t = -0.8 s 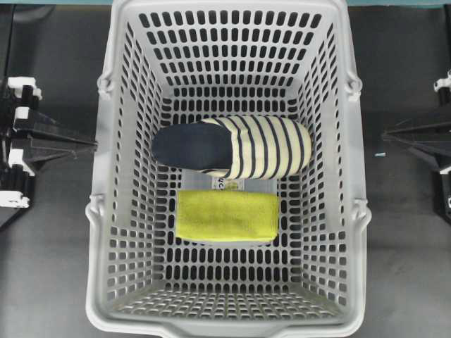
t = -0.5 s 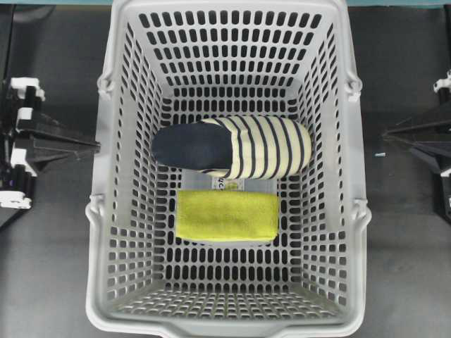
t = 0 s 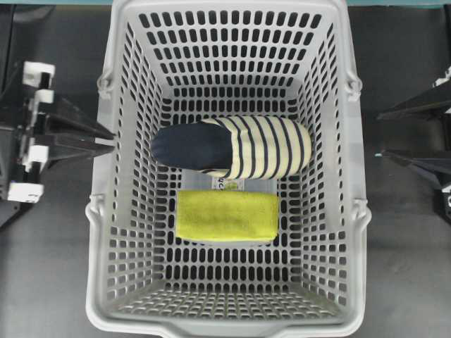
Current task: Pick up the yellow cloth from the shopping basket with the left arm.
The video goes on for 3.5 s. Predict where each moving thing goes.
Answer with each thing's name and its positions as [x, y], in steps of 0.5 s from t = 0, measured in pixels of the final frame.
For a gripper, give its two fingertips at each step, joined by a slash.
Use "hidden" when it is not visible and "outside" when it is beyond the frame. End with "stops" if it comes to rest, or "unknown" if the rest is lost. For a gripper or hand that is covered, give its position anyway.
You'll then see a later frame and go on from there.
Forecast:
yellow cloth: [227, 215] [227, 215] [227, 215] [227, 215] [226, 217] [226, 214] [228, 199] [229, 188]
robot's left gripper: [125, 129]/[123, 148] [202, 136]/[196, 194] [261, 180]/[255, 235] [245, 205]/[237, 254] [233, 214]/[230, 243] [244, 216]/[243, 227] [251, 190]/[250, 203] [252, 183]/[251, 196]
robot's right gripper: [395, 176]/[391, 125] [398, 176]/[393, 125] [405, 181]/[398, 116] [415, 179]/[408, 113] [415, 179]/[408, 114] [416, 179]/[408, 114] [419, 179]/[412, 113] [419, 179]/[412, 113]

